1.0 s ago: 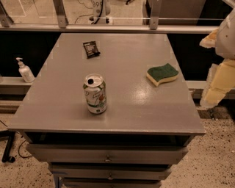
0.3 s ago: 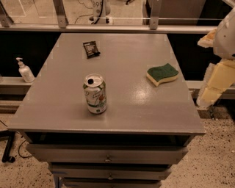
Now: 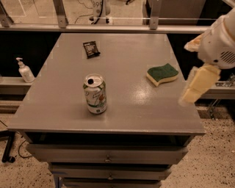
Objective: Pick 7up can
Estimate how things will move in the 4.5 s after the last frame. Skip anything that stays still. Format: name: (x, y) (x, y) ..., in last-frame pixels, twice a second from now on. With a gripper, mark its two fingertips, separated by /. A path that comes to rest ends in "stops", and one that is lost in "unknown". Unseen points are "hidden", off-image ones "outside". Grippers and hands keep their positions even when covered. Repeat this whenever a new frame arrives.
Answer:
green and white 7up can: (95, 94) (95, 94) (95, 94) (95, 94) (95, 94) (96, 93) (98, 90) (99, 87) (103, 76) (109, 61)
robot gripper: (182, 103)/(185, 47) (146, 104)/(153, 57) (117, 100)/(128, 60) (107, 103)/(118, 63) (97, 106)/(107, 66) (90, 106)/(100, 69) (90, 98)/(98, 70) (90, 90)/(96, 72) (93, 78)/(99, 62) (98, 62)/(105, 47)

